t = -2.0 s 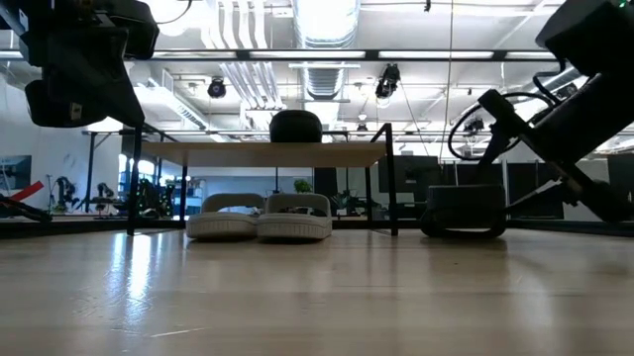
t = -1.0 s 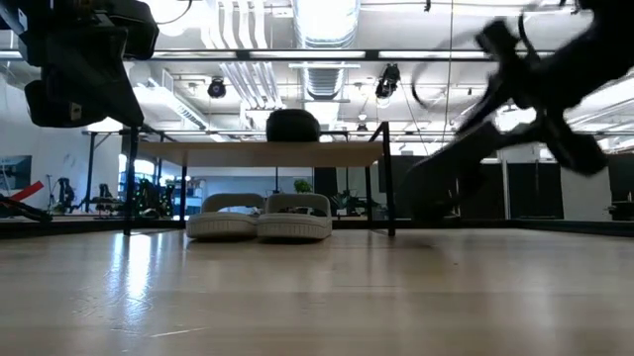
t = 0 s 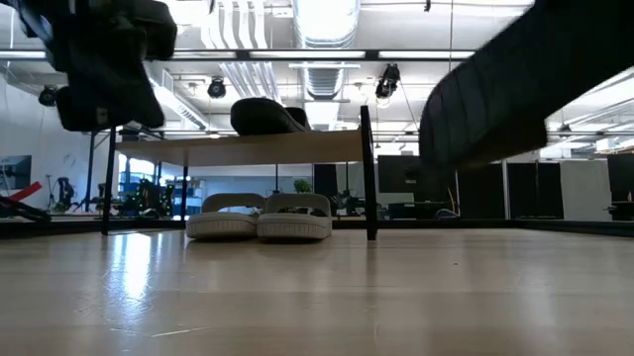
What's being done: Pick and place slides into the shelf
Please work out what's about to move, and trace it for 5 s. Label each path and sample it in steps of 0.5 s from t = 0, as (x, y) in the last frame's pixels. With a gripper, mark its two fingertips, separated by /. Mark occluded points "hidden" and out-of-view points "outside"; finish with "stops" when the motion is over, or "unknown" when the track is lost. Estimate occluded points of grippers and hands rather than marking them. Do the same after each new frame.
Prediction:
black slide sandal: (530, 77) (481, 68) (469, 83) (482, 93) (509, 117) (512, 181) (515, 232) (515, 232) (515, 232) (469, 241) (443, 244)
black slide sandal: (269, 118) (269, 118) (277, 120) (290, 125) stops
wooden shelf with black frame: (248, 171) (248, 171) (253, 172) (262, 173) stops
robot's left gripper: (157, 104)/(157, 104) (167, 105)/(167, 105) (167, 105)/(167, 105) (168, 105)/(168, 105) (164, 110)/(164, 110) (162, 110)/(162, 110) (163, 103)/(163, 103) (234, 53)/(234, 53) (239, 55)/(239, 55) (138, 9)/(138, 9) outside
robot's right gripper: (542, 14)/(554, 25) (501, 6)/(508, 16) (471, 30)/(477, 39) (460, 48)/(467, 54) outside/(629, 13) outside/(611, 2) outside outside outside (603, 217)/(608, 220) (515, 159)/(518, 160)

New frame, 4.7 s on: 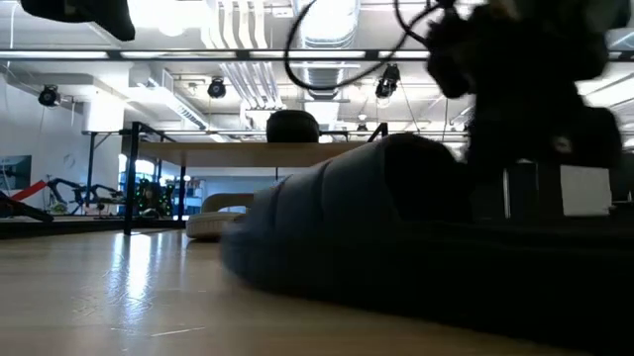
black slide sandal: (446, 245) (441, 244) (437, 243) (436, 242) (436, 242) (454, 237) (462, 231) (487, 221) (371, 143) (214, 65) (218, 81)
robot's left gripper: (129, 15)/(129, 15) outside (273, 7)/(273, 6) (269, 89)/(292, 43) (287, 147)/(316, 95) (321, 171)/(353, 113) (355, 137)/(380, 78) (412, 147)/(431, 104) (328, 36)/(328, 35) outside (185, 38)/(185, 38)
robot's right gripper: (483, 181)/(486, 185) (566, 117)/(569, 119) outside outside outside outside outside outside outside (589, 75)/(630, 113) (413, 36)/(444, 78)

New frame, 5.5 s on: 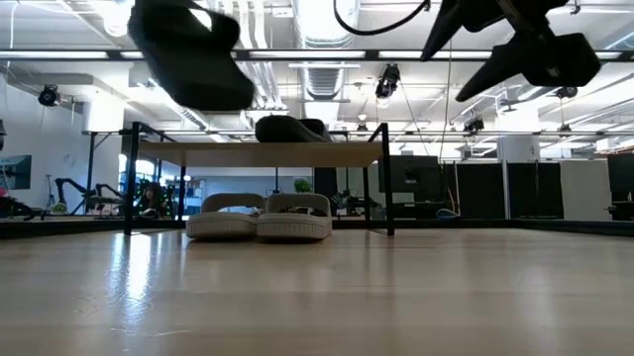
black slide sandal: (189, 57) (52, 133) (65, 183) (55, 218) (55, 218) (55, 218) (55, 218) (55, 218) (69, 182) (159, 21) (207, 32)
robot's left gripper: outside outside (63, 96)/(54, 78) (24, 72)/outside outside outside (9, 97)/outside (52, 160)/(27, 191) (81, 159)/(79, 161) outside (188, 3)/(188, 3)
robot's right gripper: (423, 65)/(455, 99) (463, 59)/(494, 97) (454, 58)/(485, 95) outside/(468, 51) outside/(350, 7) (400, 37)/(414, 48) (439, 41)/(449, 48) (447, 63)/(458, 67) (444, 57)/(461, 61) (453, 6)/(471, 14) (439, 14)/(458, 19)

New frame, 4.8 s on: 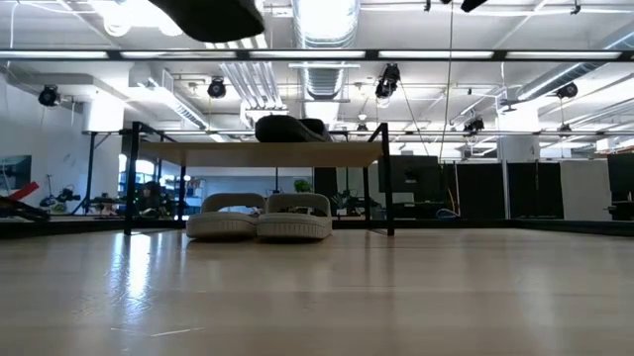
black slide sandal: (205, 10) (209, 66) (219, 84) (228, 103) (238, 121) (235, 125) stops
robot's left gripper: outside (221, 58)/(221, 58) (230, 112)/(230, 112) (247, 127)/(247, 127) (251, 124)/(251, 125) (249, 123)/(250, 128) (249, 119)/(250, 124) (232, 87)/(233, 86) (183, 87)/(187, 84) (197, 111)/(202, 108) (201, 120)/(208, 115)
robot's right gripper: (445, 5)/(464, 12) (434, 22)/(453, 25) (433, 30)/(453, 32) (442, 48)/(463, 49) (449, 45)/(470, 48) (451, 38)/(472, 43) (452, 39)/(473, 43) (466, 47)/(488, 53) (370, 92)/(388, 102) (353, 127)/(355, 128) (351, 132)/(351, 132)

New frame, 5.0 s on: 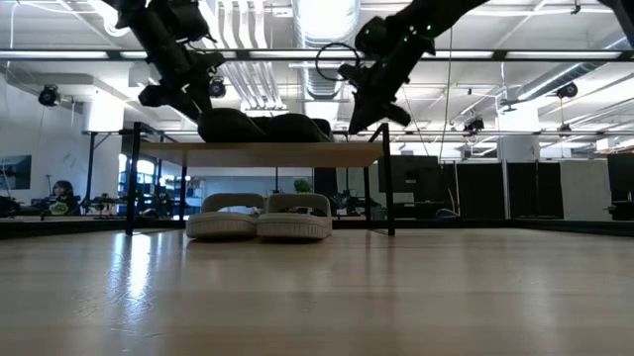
robot's left gripper: (201, 120)/(208, 115) (200, 122)/(208, 118) (203, 127)/(211, 123) (213, 124)/(220, 119) (192, 75)/(196, 67) (202, 93)/(205, 83) (207, 118)/(211, 112) (222, 125)/(226, 120) (202, 100)/(207, 94) (182, 95)/(190, 92) (177, 107)/(185, 105)
robot's right gripper: (351, 132)/(351, 132) (334, 135)/(334, 135) (325, 141)/(325, 141) (348, 130)/(348, 130) (336, 124)/(336, 124) (323, 136)/(323, 136) (316, 138)/(316, 138) (313, 139)/(313, 139) (313, 135)/(313, 135) (351, 130)/(351, 130) (334, 140)/(334, 140)

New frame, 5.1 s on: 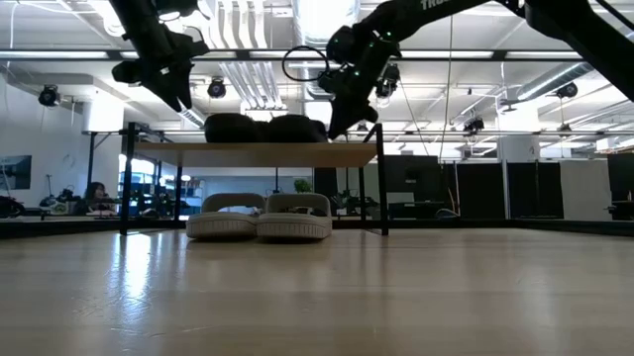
robot's left gripper: (177, 107)/(185, 105) (173, 109)/(181, 107) (179, 87)/(185, 79) (157, 100)/(160, 91) (152, 81)/(154, 75) (165, 158)/(165, 158) (173, 164)/(173, 164) (151, 148)/(151, 148) (147, 153)/(147, 153) (189, 179)/(189, 179) (211, 221)/(211, 221)
robot's right gripper: (330, 138)/(330, 138) (342, 140)/(342, 140) (360, 104)/(360, 104) (379, 130)/(379, 130) (359, 152)/(359, 152) (324, 176)/(324, 176) (292, 209)/(292, 209) (295, 240)/(295, 240) (285, 214)/(285, 214) (289, 165)/(289, 165) (396, 80)/(396, 80)

